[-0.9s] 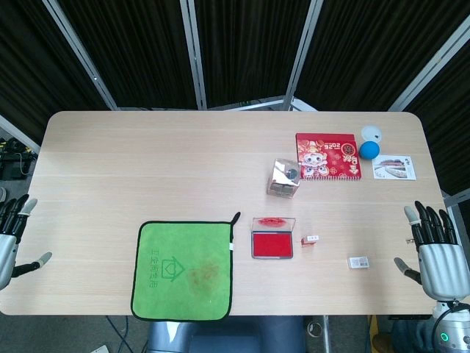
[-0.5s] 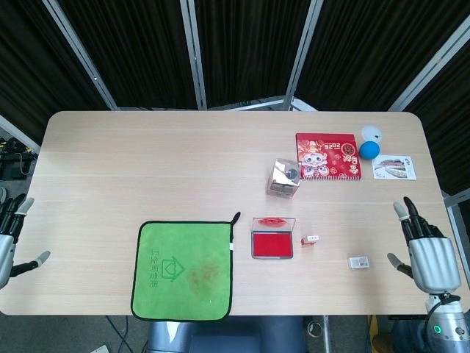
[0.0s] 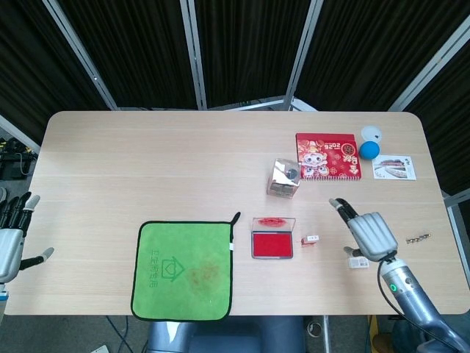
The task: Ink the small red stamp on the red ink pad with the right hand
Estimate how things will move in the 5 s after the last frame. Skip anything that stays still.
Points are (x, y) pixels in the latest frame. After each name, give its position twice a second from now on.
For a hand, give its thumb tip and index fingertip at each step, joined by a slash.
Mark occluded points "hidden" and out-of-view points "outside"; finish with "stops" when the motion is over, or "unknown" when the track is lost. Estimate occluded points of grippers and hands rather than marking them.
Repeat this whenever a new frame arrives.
small red stamp: (310, 240) (310, 240) (310, 240) (310, 240) (309, 239) (302, 236) (284, 235) (270, 240) (269, 245) (272, 244) (286, 236)
right hand: (345, 249)/(330, 200) (326, 250)/(312, 215) (315, 247)/(304, 225) (312, 244)/(303, 229) (311, 243)/(305, 231) (305, 240)/(299, 228) (287, 239)/(280, 227) (273, 244)/(265, 232) (272, 249)/(263, 237) (275, 247)/(267, 236) (289, 239)/(282, 228)

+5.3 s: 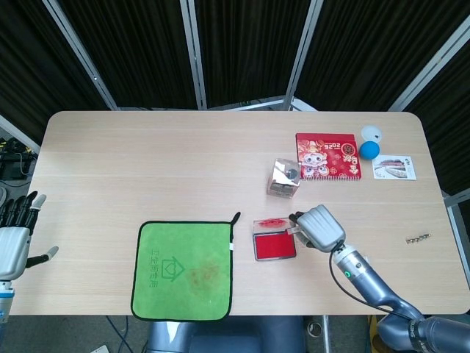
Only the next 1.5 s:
small red stamp: (294, 231) (319, 233) (319, 240) (319, 241)
right hand: (297, 235)/(292, 223) (323, 237)/(319, 226) (325, 243)/(320, 232) (326, 250)/(317, 229)

